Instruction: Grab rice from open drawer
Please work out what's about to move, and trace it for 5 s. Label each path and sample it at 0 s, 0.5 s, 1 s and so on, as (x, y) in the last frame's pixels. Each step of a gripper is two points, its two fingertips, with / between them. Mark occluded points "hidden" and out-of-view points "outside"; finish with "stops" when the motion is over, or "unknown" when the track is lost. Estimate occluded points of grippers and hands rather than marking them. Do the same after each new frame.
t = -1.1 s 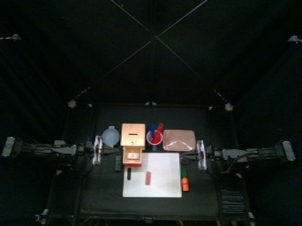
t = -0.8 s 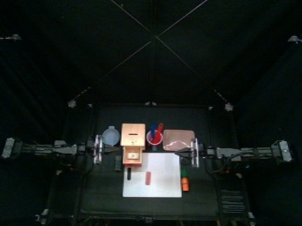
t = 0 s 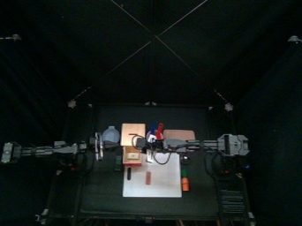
robot's left gripper: (117, 146)/(117, 146) (116, 138)/(116, 138) (114, 131)/(114, 131) stops
robot's right gripper: (142, 151)/(142, 151) (135, 153)/(135, 153) (132, 156)/(133, 151) (132, 157)/(133, 150) (132, 159)/(133, 150) stops

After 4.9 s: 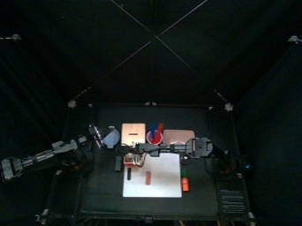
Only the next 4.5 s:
small beige rice box: (134, 156) (134, 155) (138, 152) hidden hidden hidden hidden (159, 178) stops
robot's right gripper: (133, 159)/(134, 151) (133, 159)/(133, 151) (134, 155)/(136, 147) (154, 161)/(159, 154) (157, 173)/(164, 170) (157, 177)/(165, 176) (154, 181)/(163, 181) (156, 177)/(166, 176) (160, 162)/(168, 156) (161, 153)/(164, 143)

